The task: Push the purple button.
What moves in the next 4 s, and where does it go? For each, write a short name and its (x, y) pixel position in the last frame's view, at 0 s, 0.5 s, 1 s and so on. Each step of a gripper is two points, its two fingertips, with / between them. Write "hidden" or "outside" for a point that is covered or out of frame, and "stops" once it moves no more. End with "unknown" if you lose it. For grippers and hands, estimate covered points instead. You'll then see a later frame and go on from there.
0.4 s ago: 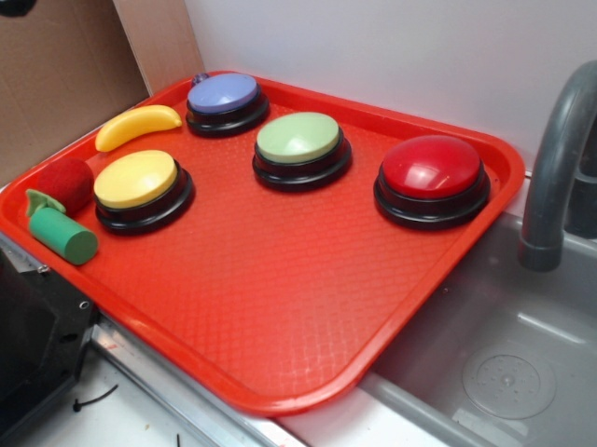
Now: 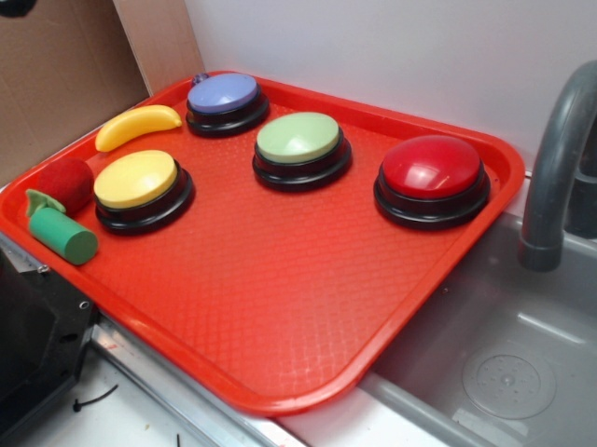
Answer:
robot's right gripper: outside/(28, 18) (83, 20)/(140, 18) (147, 59)/(195, 62) (182, 89)/(225, 98) (198, 88)/(240, 99) (183, 83)/(227, 93) (177, 69)/(221, 79) (171, 62)/(216, 71) (169, 51)/(213, 59)

